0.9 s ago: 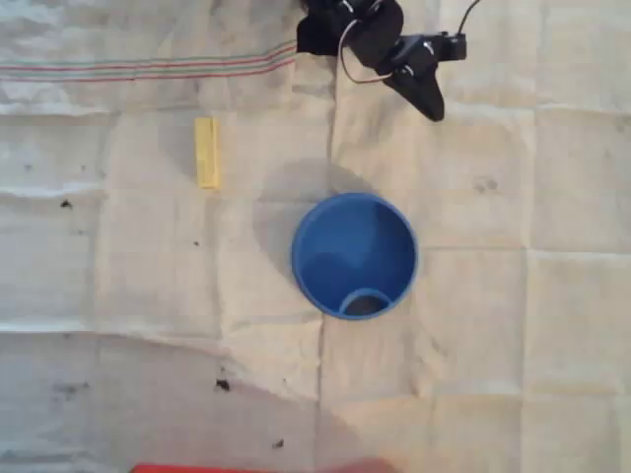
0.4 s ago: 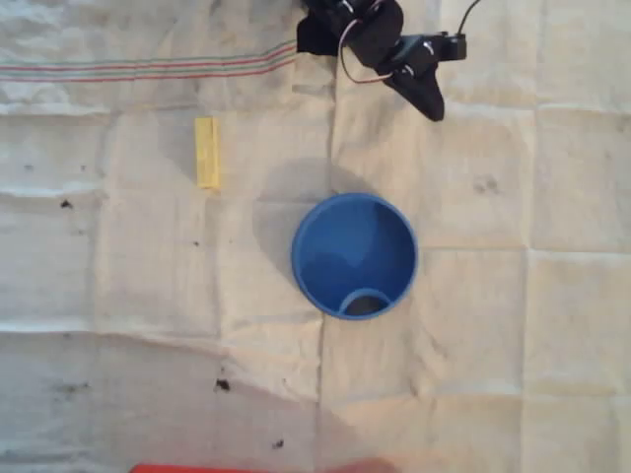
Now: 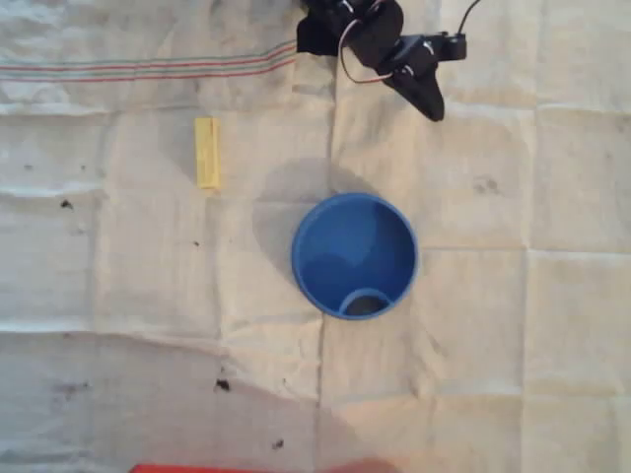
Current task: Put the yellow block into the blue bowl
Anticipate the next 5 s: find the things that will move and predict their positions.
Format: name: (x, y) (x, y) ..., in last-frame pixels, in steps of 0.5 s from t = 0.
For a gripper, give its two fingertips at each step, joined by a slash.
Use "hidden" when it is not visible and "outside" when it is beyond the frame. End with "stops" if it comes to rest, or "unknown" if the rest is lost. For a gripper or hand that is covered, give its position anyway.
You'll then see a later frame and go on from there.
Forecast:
gripper: (436, 122)/(436, 122) (436, 122)/(436, 122) (430, 125)/(430, 125) (394, 180)/(394, 180) (293, 217)/(293, 217) (237, 201)/(237, 201) (159, 137)/(159, 137) (175, 119)/(175, 119) (175, 134)/(175, 134) (203, 122)/(220, 123) (194, 134)/(237, 138)

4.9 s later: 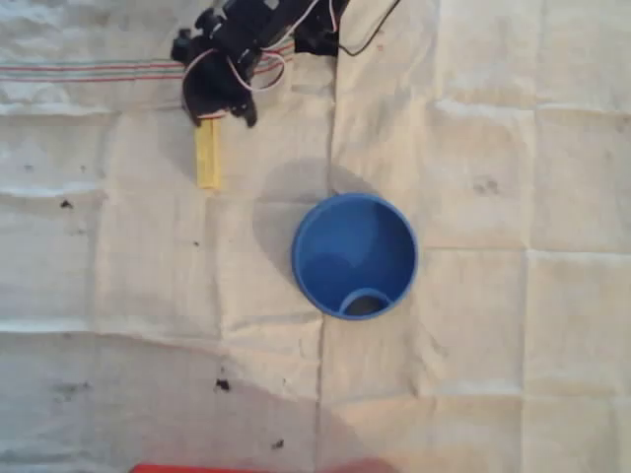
yellow block: (207, 153) (207, 153) (207, 153) (207, 153) (195, 154) (231, 173) (278, 198) (321, 224) (342, 235) stops
gripper: (199, 129)/(242, 132) (185, 133)/(227, 139) (189, 135)/(230, 141) (190, 138)/(230, 144) (187, 142)/(195, 144) (198, 166)/(206, 169) (298, 191)/(306, 193) (341, 213)/(348, 215) (341, 223)/(362, 231) (342, 220)/(348, 222) (343, 154)/(343, 154)

